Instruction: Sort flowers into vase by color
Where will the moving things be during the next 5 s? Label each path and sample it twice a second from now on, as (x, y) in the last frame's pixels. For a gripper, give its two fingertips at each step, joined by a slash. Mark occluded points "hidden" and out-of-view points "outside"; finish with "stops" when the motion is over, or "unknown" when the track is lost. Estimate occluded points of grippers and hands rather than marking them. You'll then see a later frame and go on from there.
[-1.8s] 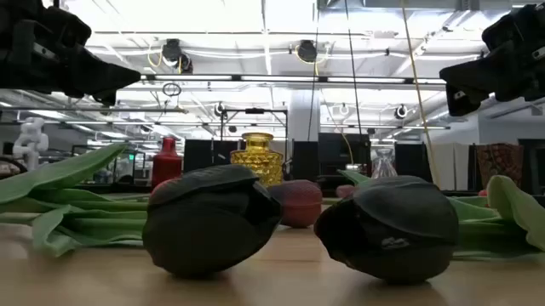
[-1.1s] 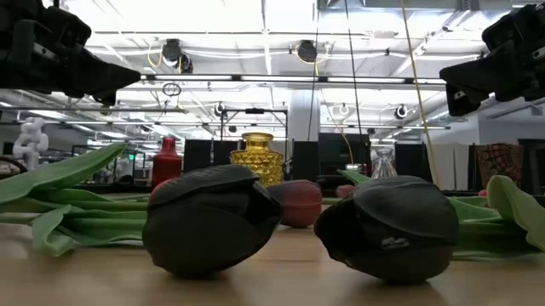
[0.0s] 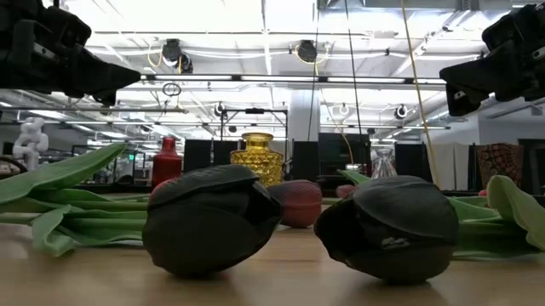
robot's left gripper: (137, 79)/(137, 79) (137, 79)/(137, 79) (137, 79)/(137, 79) (137, 79)/(137, 79) (137, 79)/(137, 79) (137, 79)/(137, 79) (138, 80)/(138, 79) (140, 69)/(140, 69) outside outside (201, 7)/(201, 7)
robot's right gripper: (441, 76)/(441, 76) (441, 76)/(441, 76) (441, 76)/(441, 76) (441, 76)/(441, 76) (441, 76)/(441, 76) (441, 76)/(441, 76) (441, 76)/(441, 76) (441, 76)/(441, 76) (441, 76)/(441, 76) (441, 74)/(441, 74) (443, 65)/(443, 65)

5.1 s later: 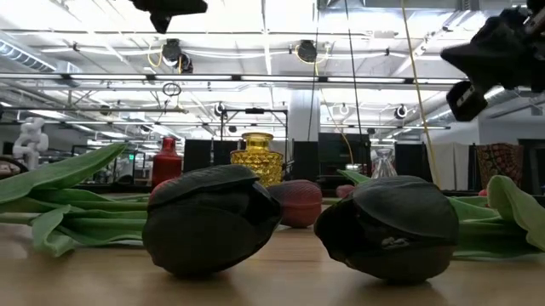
robot's left gripper: (207, 8)/(207, 8) outside outside (210, 39)/(210, 39) (183, 121)/(184, 120) (183, 129)/(185, 128) (155, 158)/(164, 157) (164, 154)/(176, 152) (161, 184)/(173, 188) (160, 199)/(171, 204) (167, 203)/(168, 203)
robot's right gripper: (440, 54)/(440, 54) outside outside (375, 38)/(375, 38) (377, 57)/(377, 57) stops

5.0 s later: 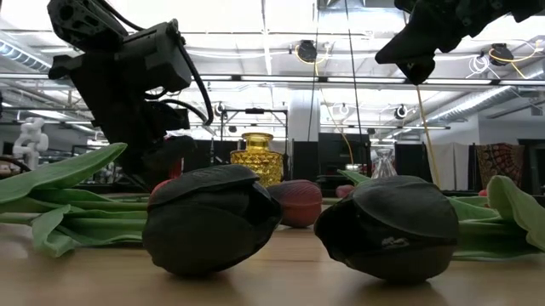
red tulip: (153, 198) (152, 187) (146, 184) (148, 189) (149, 194) (150, 196) (151, 191) (154, 188) (175, 173) (198, 74) (194, 22)
robot's left gripper: (167, 203)/(168, 203) (171, 181)/(173, 181) (165, 185)/(166, 185) (164, 184)/(168, 184) (156, 199)/(162, 202) (157, 198)/(165, 200) (161, 197)/(162, 197) (163, 189)/(165, 189) (162, 184)/(162, 184) (191, 74)/(191, 73) outside
robot's right gripper: (376, 60)/(376, 60) (376, 60)/(376, 60) (376, 60)/(376, 60) (376, 60)/(376, 60) (376, 60)/(376, 60) (376, 60)/(376, 60) (376, 60)/(376, 60) (376, 60)/(376, 60) (376, 60)/(376, 60) (376, 59)/(376, 59) outside

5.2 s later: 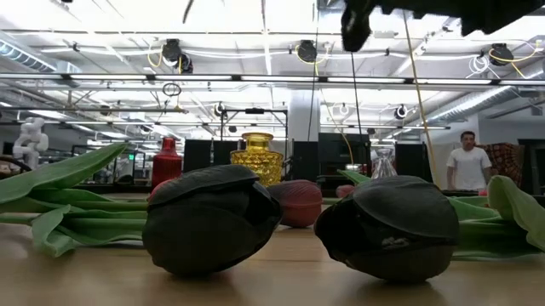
red tulip: (189, 9) (231, 10) (256, 13) (269, 15) (290, 18) (311, 21) (316, 25) (317, 29) (314, 21) (250, 18) (190, 26)
robot's left gripper: outside outside outside outside outside outside outside outside outside outside (190, 18)/(191, 17)
robot's right gripper: outside outside outside outside outside outside (311, 19)/(311, 19) (313, 27)/(313, 27) (314, 21)/(312, 31) (330, 4)/(324, 35) outside/(332, 29)

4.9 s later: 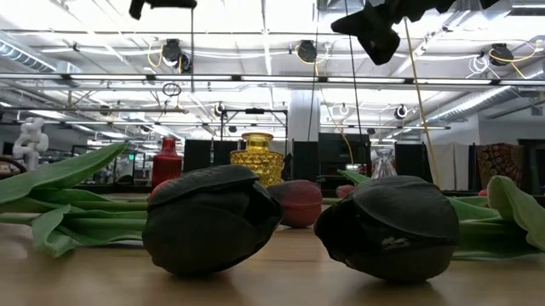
red tulip: (192, 21) (180, 47) (180, 57) (180, 67) (180, 68) (177, 76) (176, 96) stops
robot's left gripper: (194, 7)/(194, 6) (181, 51)/(182, 51) (178, 61)/(178, 60) (182, 69)/(183, 68) (181, 70)/(182, 70) (176, 79)/(179, 78) (157, 96)/(165, 93) (148, 45)/(149, 31) (163, 10)/outside outside (21, 22)/outside
robot's right gripper: outside/(332, 28) (344, 4)/(334, 34) (347, 12)/(337, 41) (347, 13)/(337, 41) (347, 13)/(337, 41) (347, 13)/(337, 41) (347, 12)/(337, 41) (348, 16)/(339, 44) (352, 24)/(343, 51) (358, 35)/(349, 61) (358, 34)/(348, 61)

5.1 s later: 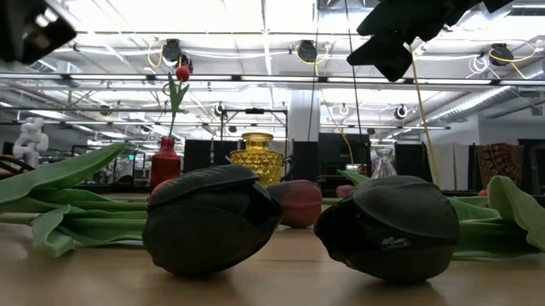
orange-red tulip with broad leaves: (72, 190) (72, 190) (72, 190) (67, 154) (44, 10) hidden (281, 5) (289, 5) (287, 7) (289, 11) (290, 15)
robot's left gripper: (8, 66)/outside outside outside outside outside outside outside outside outside outside outside
robot's right gripper: (357, 34)/(349, 61) (358, 34)/(349, 61) (357, 32)/(348, 60) (349, 16)/(341, 46) outside/(341, 18) outside outside outside outside outside outside

